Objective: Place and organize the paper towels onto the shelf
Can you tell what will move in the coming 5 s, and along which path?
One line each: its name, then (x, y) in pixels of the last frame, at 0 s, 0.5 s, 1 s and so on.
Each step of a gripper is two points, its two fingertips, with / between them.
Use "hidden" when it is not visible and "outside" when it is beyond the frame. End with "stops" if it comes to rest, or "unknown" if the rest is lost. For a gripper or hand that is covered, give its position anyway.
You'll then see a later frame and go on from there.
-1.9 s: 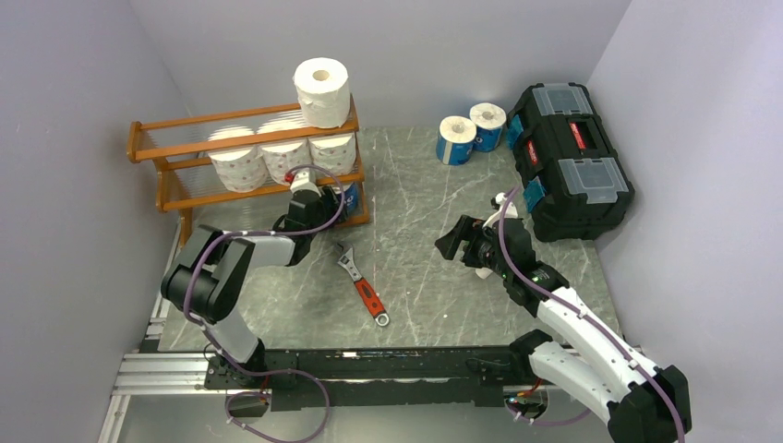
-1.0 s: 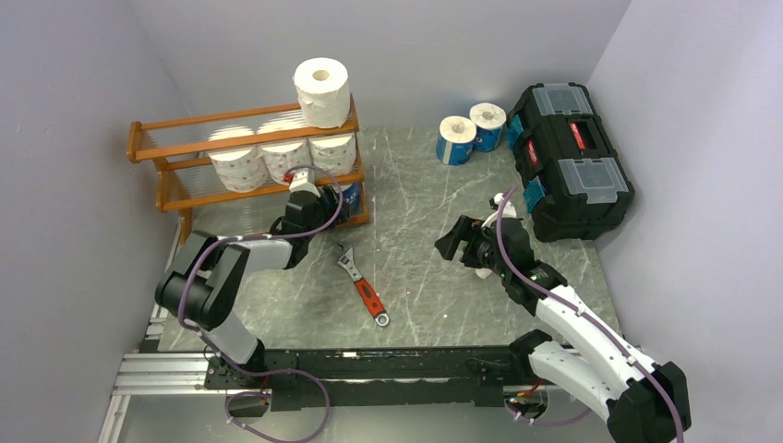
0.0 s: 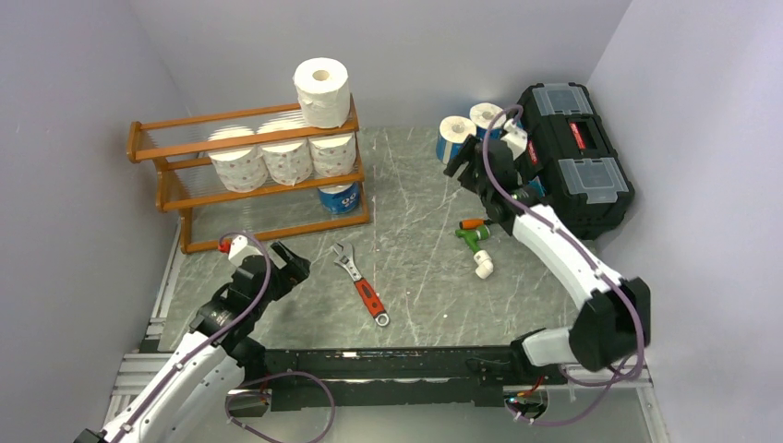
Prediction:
robot's left gripper: (281, 280)/(307, 261) (295, 282)/(321, 268) (299, 280)/(327, 269) (303, 281)/(331, 270) stops
robot's right gripper: (451, 162)/(478, 177) (463, 132)/(488, 148) (465, 125)/(490, 138) (458, 111)/(484, 120) (441, 119)/(466, 123) (430, 125)/(454, 128) (433, 129)/(457, 131) (438, 130)/(456, 131) stops

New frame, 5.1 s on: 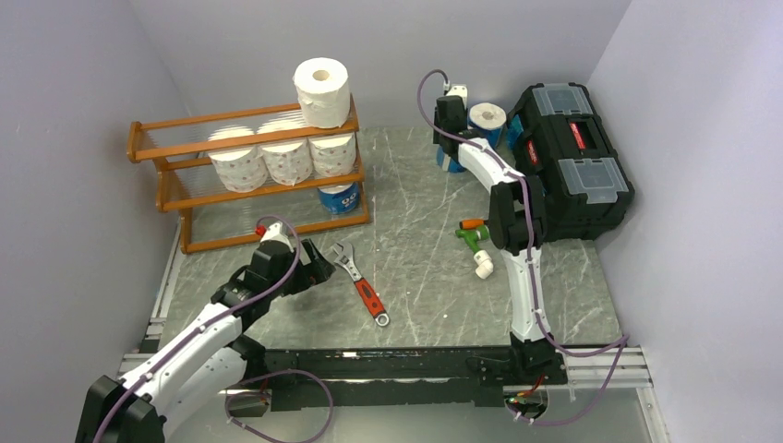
blue-wrapped paper roll: (454, 148) (426, 195) (409, 235) (420, 250) (422, 251) (421, 251) (421, 251) (421, 251) (421, 251) (423, 250) (401, 241)
robot's right gripper: (441, 136)/(453, 136) (423, 158)/(435, 157) (411, 213)/(428, 210) (408, 221)/(433, 217) (426, 231)/(457, 237) (427, 254)/(451, 269) (419, 247)/(442, 263) (418, 247)/(440, 263) (419, 249)/(436, 262) (422, 252)/(434, 258) (400, 239)/(416, 237)

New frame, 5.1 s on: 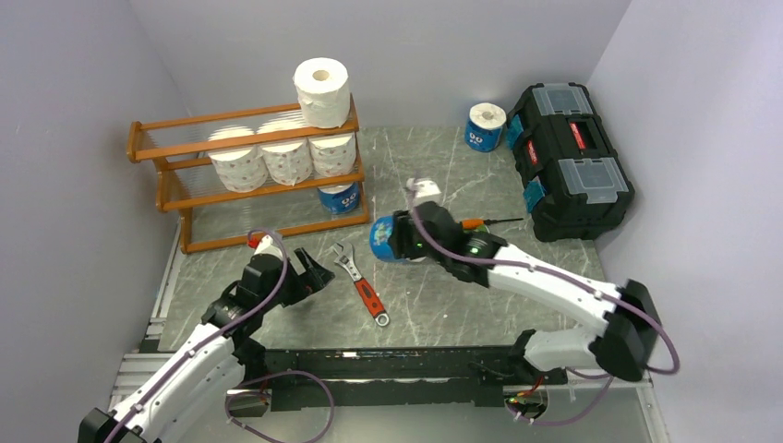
blue-wrapped paper roll: (396, 239) (387, 263) (390, 266) (391, 266) (391, 266) (391, 266) (391, 266) (391, 266) (390, 266) (388, 267) (346, 254)
robot's left gripper: (308, 287)/(332, 274) (305, 288)/(330, 276) (306, 283)/(332, 270) (337, 257)/(367, 250) (357, 259)/(388, 254) (359, 263)/(389, 259) (360, 259)/(390, 256) (363, 259)/(388, 257) (369, 260)/(386, 258) (367, 261)/(383, 260) (329, 254)/(346, 249)
robot's right gripper: (390, 241)/(406, 237) (372, 274)/(386, 262) (369, 261)/(403, 241) (425, 244)/(458, 248) (432, 238)/(463, 245) (439, 242)/(470, 250) stops

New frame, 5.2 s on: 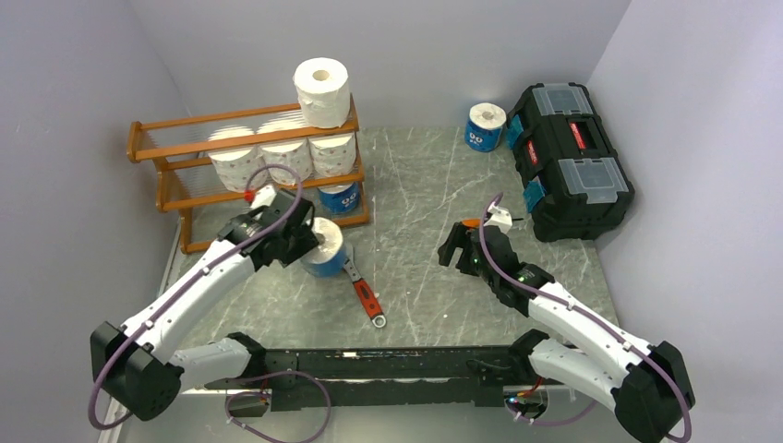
blue-wrapped paper roll: (323, 247) (291, 246) (293, 232) (295, 221) (298, 216) stops
robot's left gripper: (299, 253)/(314, 243) (270, 258)/(278, 243) (272, 245)/(279, 230) (277, 233)/(284, 218) (280, 227)/(286, 212) (282, 224)/(288, 209) (281, 223)/(291, 196) (279, 230)/(290, 199) (268, 246)/(292, 221) (272, 238)/(302, 225) (273, 236)/(300, 227)

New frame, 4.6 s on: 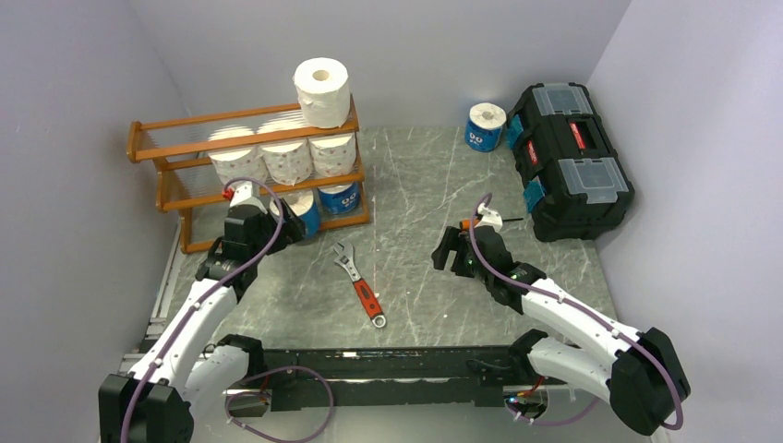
blue-wrapped paper roll: (297, 215) (297, 215) (298, 212) (297, 205) stops
robot's left gripper: (273, 235)/(303, 223) (274, 236)/(299, 228) (279, 234)/(298, 226) (281, 225)/(297, 215) (291, 222)/(307, 212) (283, 221)/(299, 210) (276, 231)/(280, 226) (279, 224)/(282, 219) (285, 222)/(287, 217) (286, 217)/(288, 212) (250, 227)/(262, 206)

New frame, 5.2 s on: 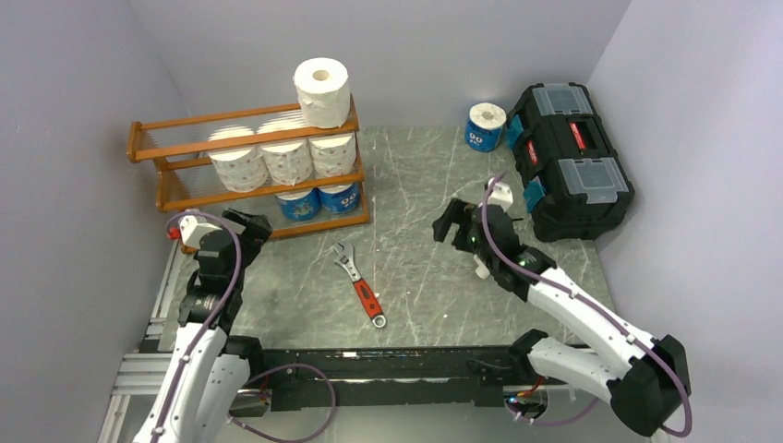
robot's left gripper: (244, 243)/(264, 216) (254, 267)/(281, 247) (271, 271)/(297, 255) (275, 273)/(299, 256) (281, 276)/(303, 257) (284, 274)/(306, 255) stops
robot's right gripper: (435, 223)/(467, 231) (453, 144)/(482, 164) (479, 112)/(505, 131) (477, 108)/(498, 129) (489, 117)/(500, 143) (490, 110)/(498, 136) (488, 111)/(497, 137) (475, 119)/(489, 144) (484, 120)/(497, 145) (483, 123)/(491, 139) (483, 125)/(488, 134)

